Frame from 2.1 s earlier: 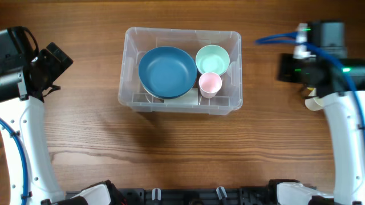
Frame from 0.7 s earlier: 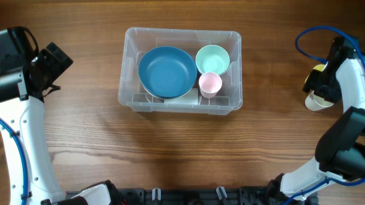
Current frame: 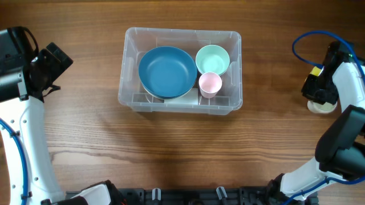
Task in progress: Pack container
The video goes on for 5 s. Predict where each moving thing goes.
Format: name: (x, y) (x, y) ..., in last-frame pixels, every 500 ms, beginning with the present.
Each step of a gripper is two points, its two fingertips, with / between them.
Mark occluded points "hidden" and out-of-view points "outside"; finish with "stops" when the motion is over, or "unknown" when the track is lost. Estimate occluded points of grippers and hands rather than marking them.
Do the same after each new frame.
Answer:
cream cup: (322, 102) (317, 109) (295, 69) hidden hidden hidden hidden (212, 83) stops
robot's right gripper: (312, 100)/(314, 100) (307, 103)/(307, 104) (278, 64)/(278, 64) (227, 69)/(227, 69) (211, 76)/(212, 76) (210, 77)/(211, 77) (210, 80)/(211, 79) (204, 82)/(216, 77) (226, 69)/(241, 66) (311, 57)/(328, 63) (307, 67)/(325, 72)

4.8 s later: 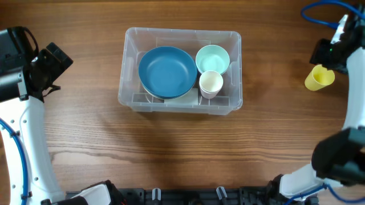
yellow cup: (319, 77) (319, 78) (318, 79) (314, 75) (288, 61) (240, 73) (212, 80) stops
robot's right gripper: (314, 59)/(333, 65) (299, 76)/(316, 80) (307, 79)/(308, 79) (309, 71)/(310, 71) (250, 58)/(250, 58) (203, 76)/(204, 75) (203, 78)/(204, 78) (203, 82)/(209, 79) (202, 76)/(230, 66) (254, 46)/(289, 47) (254, 46)/(290, 47)

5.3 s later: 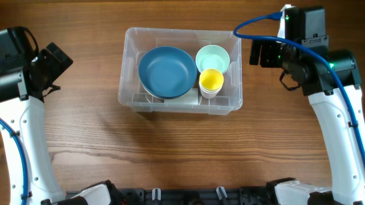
robot's left gripper: (36, 80)/(61, 57) (36, 80)/(61, 57) (36, 81)/(61, 57) (36, 81)/(61, 57) (36, 81)/(61, 57) (36, 81)/(61, 57) (36, 80)/(61, 57) (36, 80)/(61, 57) (36, 81)/(61, 57) (36, 80)/(61, 57) (10, 89)/(40, 61)
robot's right gripper: (254, 46)/(290, 47) (277, 46)/(319, 49) (300, 109)/(340, 108) (272, 102)/(305, 101) (258, 105)/(289, 102) (255, 106)/(286, 104) (254, 107)/(285, 103) (262, 105)/(294, 104) stops

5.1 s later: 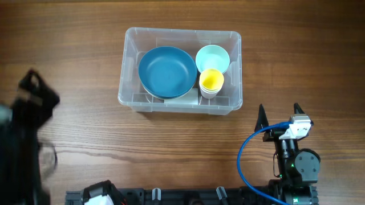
robot's left gripper: (1, 102)/(33, 73) outside/(36, 157) (16, 195)/(56, 188) (45, 162)/(79, 152) (74, 111)/(104, 108) (97, 109)/(122, 107) (100, 108)/(129, 109) (100, 106)/(131, 112) (100, 105)/(131, 112) (109, 105)/(139, 115) (109, 105)/(139, 115)

